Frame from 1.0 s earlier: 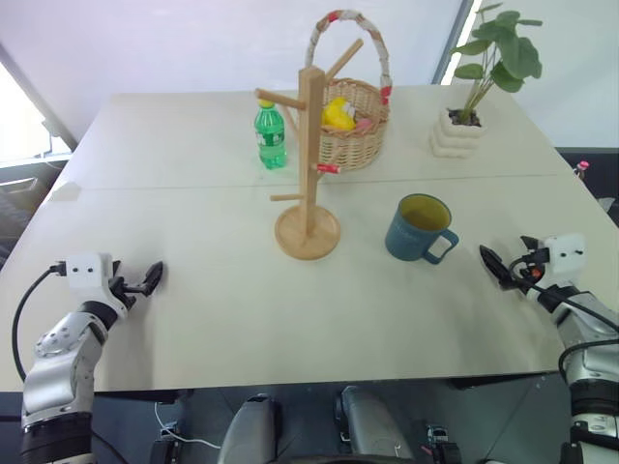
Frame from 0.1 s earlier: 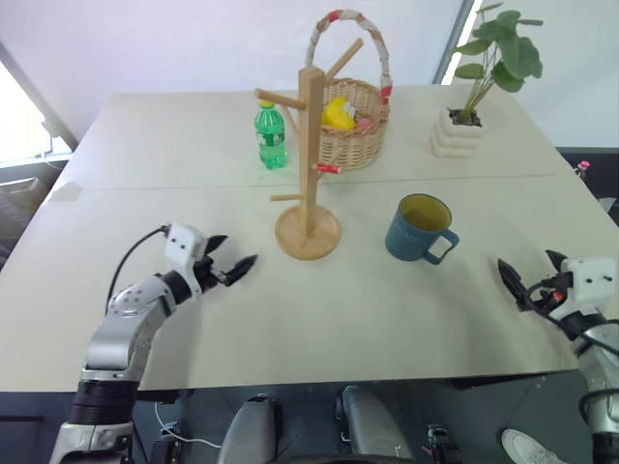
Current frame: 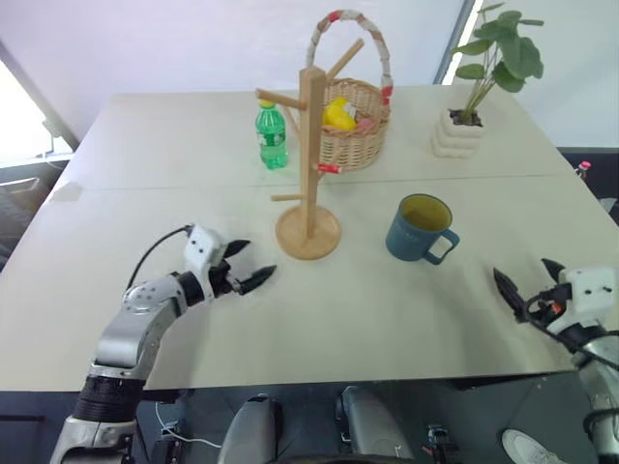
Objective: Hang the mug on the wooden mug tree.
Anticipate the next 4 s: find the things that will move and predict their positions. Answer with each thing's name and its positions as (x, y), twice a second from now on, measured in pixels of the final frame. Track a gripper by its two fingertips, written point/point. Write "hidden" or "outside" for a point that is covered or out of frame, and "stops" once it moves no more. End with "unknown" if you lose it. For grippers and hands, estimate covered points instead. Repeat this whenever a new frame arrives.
blue mug with yellow interior: (421, 228) (421, 228) (420, 228) (417, 228) (410, 239) (347, 215) (337, 210) (326, 205) (320, 204)
left gripper: (251, 241)/(277, 266) (315, 259)/(334, 299) (337, 263)/(354, 309) (341, 259)/(359, 305) (337, 251)/(357, 296) (262, 213)/(287, 246) (248, 203)/(275, 238) (248, 200)/(274, 235) (247, 198)/(274, 232)
right gripper: (493, 268)/(541, 258) (439, 266)/(484, 258) (429, 250)/(478, 250) (430, 245)/(472, 247) (434, 242)/(445, 244) (373, 188)/(379, 180) (363, 180)/(366, 171) (349, 176)/(354, 168) (339, 180)/(350, 158)

